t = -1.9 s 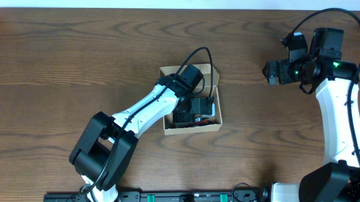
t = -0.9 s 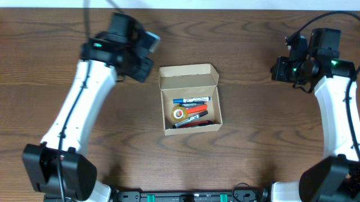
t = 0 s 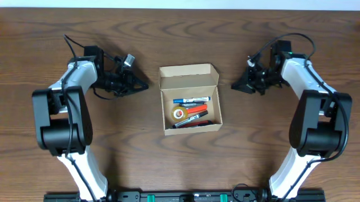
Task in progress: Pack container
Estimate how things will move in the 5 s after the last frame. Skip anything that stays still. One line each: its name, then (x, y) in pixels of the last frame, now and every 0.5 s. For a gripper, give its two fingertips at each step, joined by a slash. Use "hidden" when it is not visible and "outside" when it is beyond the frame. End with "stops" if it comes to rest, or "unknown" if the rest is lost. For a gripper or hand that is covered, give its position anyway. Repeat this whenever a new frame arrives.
cardboard box with hinged lid: (190, 100) (190, 100) (190, 100) (190, 98) (189, 95) (188, 92) (190, 102) (191, 112) (193, 102) (193, 95) (193, 95)
robot's left gripper: (147, 87)/(147, 87) (150, 88)/(150, 88) (152, 84)/(152, 84) (159, 82)/(159, 81) (160, 82)/(160, 82) (160, 82)/(160, 82) (165, 90)/(165, 90) (159, 88)/(160, 87) (128, 93)/(144, 93) (124, 93)/(139, 93) (112, 94)/(134, 94)
robot's right gripper: (233, 87)/(233, 87) (220, 83)/(220, 83) (215, 87)/(215, 87) (212, 80)/(212, 80) (209, 77)/(209, 77) (205, 73)/(205, 73) (206, 76)/(206, 76) (207, 85)/(207, 86) (237, 74)/(245, 78) (243, 73)/(254, 76) (263, 64)/(276, 65)

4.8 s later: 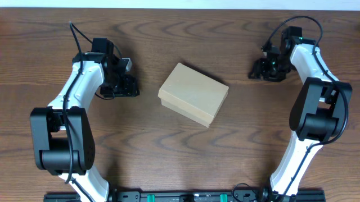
robot's left gripper: (122, 93)/(138, 93) (102, 94)/(126, 92) (92, 97)/(116, 91) (94, 97)/(118, 91) (95, 97)/(118, 91) (95, 98)/(119, 92) (96, 98)/(119, 92) (96, 98)/(119, 92) (99, 90)/(122, 87) (98, 63)/(126, 64) (95, 81)/(124, 82)
robot's right gripper: (252, 76)/(264, 78) (264, 41)/(267, 41) (204, 65)/(204, 65) (197, 82)/(197, 82) (191, 102)/(191, 102) (192, 99)/(192, 99) (194, 104)/(194, 104) (195, 105)/(195, 105) (199, 83)/(214, 81) (244, 45)/(266, 43) (260, 73)/(281, 73)

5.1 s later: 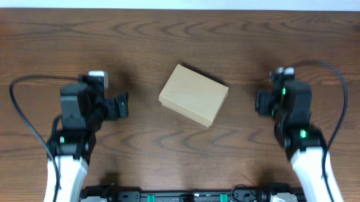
robot's left gripper: (99, 93)/(127, 95) (103, 110)/(130, 112) (103, 110)/(130, 112) (103, 110)/(130, 112) (103, 110)/(130, 112) (103, 110)/(130, 112) (103, 110)/(130, 112) (103, 110)/(130, 112) (103, 110)/(130, 112) (103, 110)/(130, 112) (98, 116)/(126, 118)
robot's right gripper: (257, 92)/(279, 92) (253, 122)/(282, 125) (253, 122)/(282, 125) (253, 122)/(282, 125) (254, 116)/(286, 115) (245, 111)/(276, 108) (246, 114)/(277, 111) stops

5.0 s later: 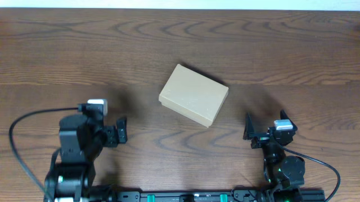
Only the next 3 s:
robot's left gripper: (98, 116)/(126, 118) (94, 116)/(124, 121) (89, 112)/(119, 115) stops

